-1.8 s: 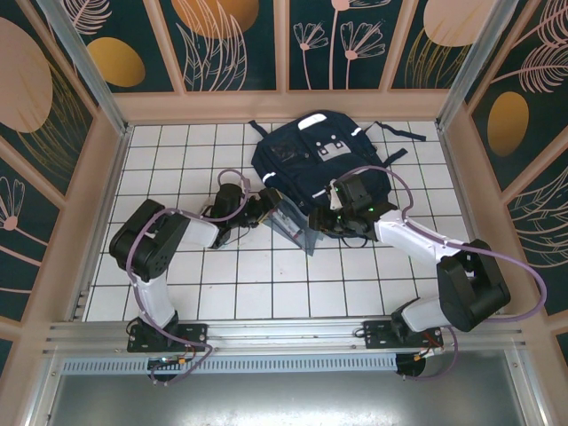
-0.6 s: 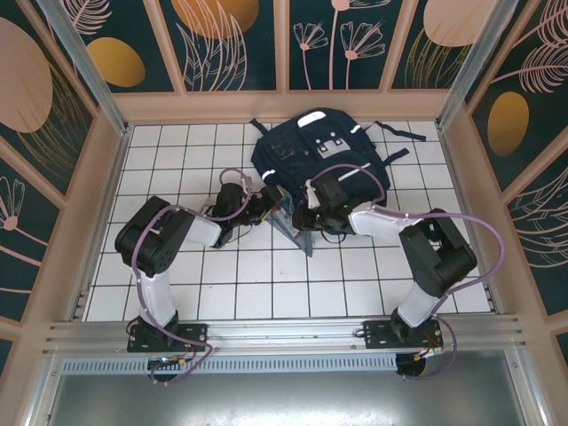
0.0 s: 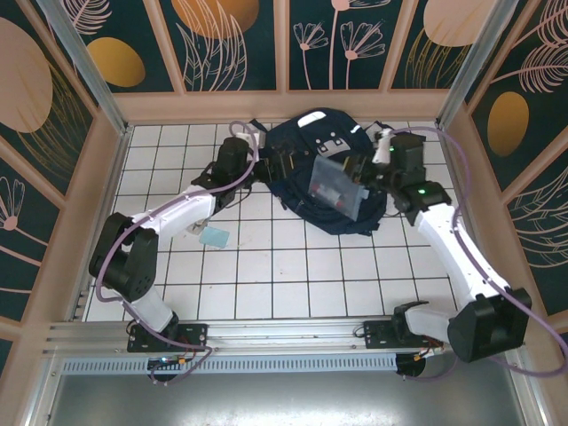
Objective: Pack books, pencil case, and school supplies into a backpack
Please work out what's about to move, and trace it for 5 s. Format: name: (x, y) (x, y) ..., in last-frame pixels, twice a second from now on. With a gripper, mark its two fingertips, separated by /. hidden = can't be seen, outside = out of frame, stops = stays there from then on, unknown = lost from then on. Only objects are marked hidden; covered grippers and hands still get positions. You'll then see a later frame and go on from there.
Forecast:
navy blue backpack: (322, 170) (322, 170) (322, 170) (321, 169) (320, 168) (321, 172) (324, 175) (327, 175) (329, 176) (334, 171) (337, 166)
translucent blue-gray pencil pouch: (337, 188) (385, 189) (402, 190) (402, 186) (399, 180) (378, 183) (359, 187) hidden hidden hidden hidden
left gripper: (290, 159)/(292, 166) (329, 182)/(326, 188) (349, 198)/(344, 205) (346, 202)/(342, 207) (336, 176)/(335, 179) (333, 158)/(333, 162) (334, 157)/(335, 161) (336, 154)/(337, 158) (338, 152)/(339, 155) (347, 142)/(348, 145) (348, 136)/(350, 140)
right gripper: (345, 167)/(347, 162) (390, 173)/(392, 168) (406, 175)/(408, 170) (406, 170)/(409, 165) (405, 163)/(407, 158) (385, 167)/(388, 162) (365, 172)/(368, 167) (360, 169)/(364, 162) (355, 165)/(359, 157) (342, 189)/(346, 181) (328, 209)/(331, 203)

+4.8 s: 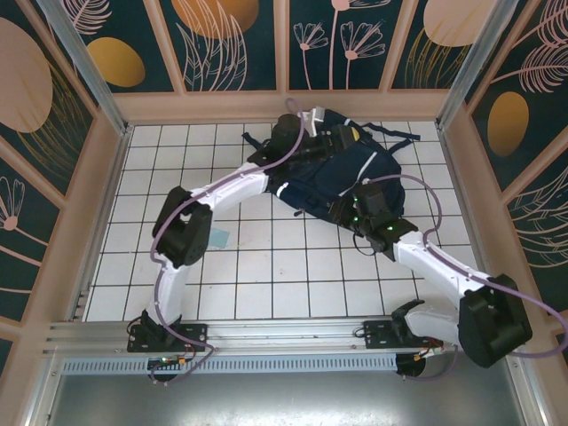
navy blue backpack: (337, 167) (338, 164) (338, 162) (338, 159) (338, 158) (337, 156) (336, 155) (336, 155) (332, 158) (324, 163) (322, 169)
left gripper: (355, 132)/(357, 136) (338, 141)/(340, 145) (322, 151)/(324, 155) (305, 160)/(307, 164) (303, 162)/(299, 175) (301, 164)/(291, 185) (299, 167)/(282, 195) (298, 170)/(281, 199) (298, 173)/(282, 200) (300, 174)/(288, 198) (305, 179)/(297, 197)
right gripper: (331, 213)/(334, 207) (323, 203)/(326, 197) (314, 192)/(319, 187) (306, 182)/(311, 178) (311, 188)/(315, 183) (315, 193)/(319, 189) (319, 199)/(323, 194) (320, 199)/(323, 195) (316, 199)/(319, 195) (306, 198)/(308, 193) (304, 202)/(304, 197)

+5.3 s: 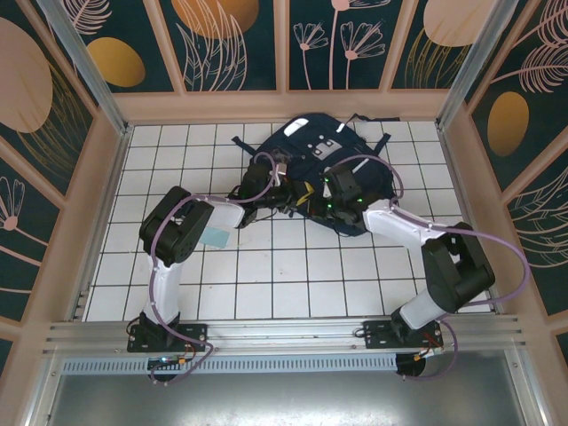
navy blue backpack: (326, 172) (326, 173) (318, 173) (325, 180) (325, 182) (320, 184) (322, 185) (320, 182) (316, 180) (308, 179) (304, 177)
left gripper: (310, 186)/(304, 198) (311, 188)/(305, 196) (304, 189)/(302, 194) (291, 169)/(291, 174) (275, 157)/(278, 163) (271, 175)/(273, 180) (273, 183)/(271, 189) (271, 178)/(271, 183) (262, 163)/(264, 168) (250, 153)/(253, 158) (253, 169)/(254, 175)
right gripper: (310, 209)/(310, 204) (327, 214)/(327, 209) (355, 214)/(355, 209) (308, 212)/(308, 208) (276, 206)/(276, 201) (273, 207)/(273, 203) (283, 213)/(283, 209) (315, 218)/(316, 214) (318, 224)/(319, 219) (287, 225)/(287, 221) (271, 217)/(271, 213)

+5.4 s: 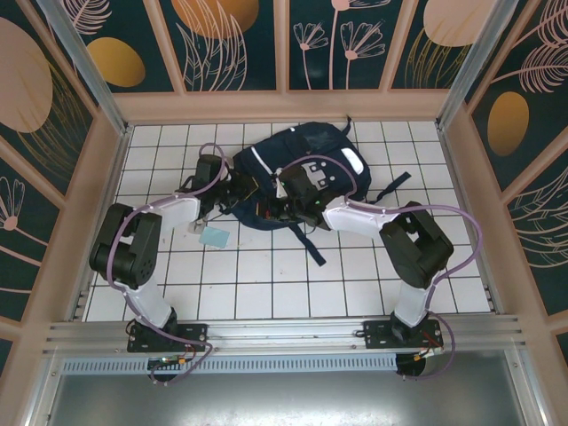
navy blue backpack: (300, 176) (305, 179) (307, 180) (302, 179) (301, 179) (301, 179) (301, 179) (307, 179) stops
left gripper: (255, 182)/(255, 188) (259, 185)/(259, 191) (262, 185)/(262, 190) (256, 182)/(256, 188) (253, 185)/(253, 190) (253, 189)/(252, 194) (254, 190)/(253, 195) (262, 189)/(257, 202) (266, 190)/(258, 207) (262, 193)/(256, 208) (259, 196)/(255, 209)
right gripper: (257, 211)/(257, 207) (294, 219)/(294, 214) (315, 217)/(315, 212) (311, 216)/(311, 210) (291, 208)/(291, 202) (280, 210)/(280, 204) (272, 211)/(272, 204) (266, 210)/(266, 202) (261, 210)/(262, 202) (257, 212)/(258, 204) (254, 213)/(254, 207)

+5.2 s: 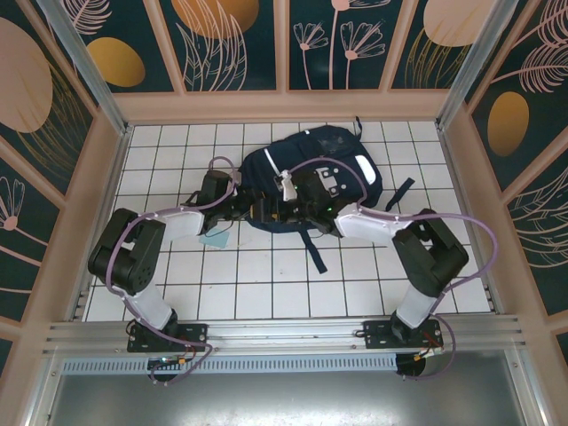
left gripper: (257, 197)/(254, 209) (265, 187)/(265, 194) (277, 191)/(276, 197) (282, 199)/(280, 205) (280, 204)/(279, 210) (284, 208)/(281, 214) (284, 213)/(280, 218) (280, 214)/(276, 219) (275, 216)/(272, 220) (283, 208)/(280, 214) (270, 209)/(270, 215)
right gripper: (252, 214)/(252, 208) (284, 207)/(286, 201) (304, 204)/(308, 198) (309, 205)/(312, 199) (307, 206)/(311, 201) (307, 206)/(311, 201) (307, 206)/(311, 201) (308, 207)/(312, 201) (310, 208)/(313, 202) (315, 207)/(319, 201) (297, 193)/(301, 188)

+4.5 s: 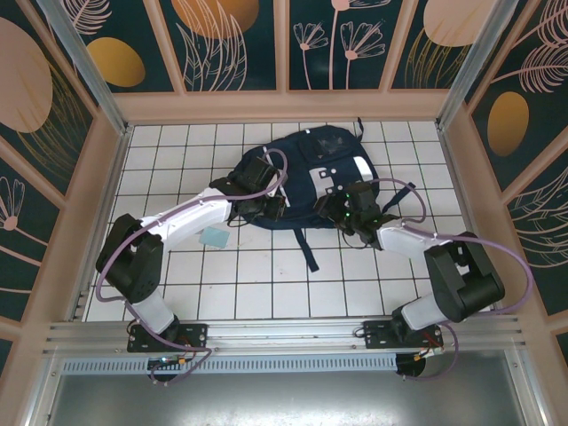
left gripper: (283, 208)/(280, 214) (270, 209)/(270, 215) (274, 216)/(274, 221) (280, 219)/(280, 225) (286, 218)/(286, 223) (291, 214)/(291, 219) (287, 206)/(284, 212) (289, 209)/(286, 216) (287, 210)/(284, 215) (280, 209)/(278, 213) (263, 197)/(261, 202)
right gripper: (315, 207)/(319, 201) (297, 193)/(301, 188) (295, 188)/(299, 182) (303, 195)/(306, 189) (306, 197)/(309, 192) (303, 190)/(305, 185) stops

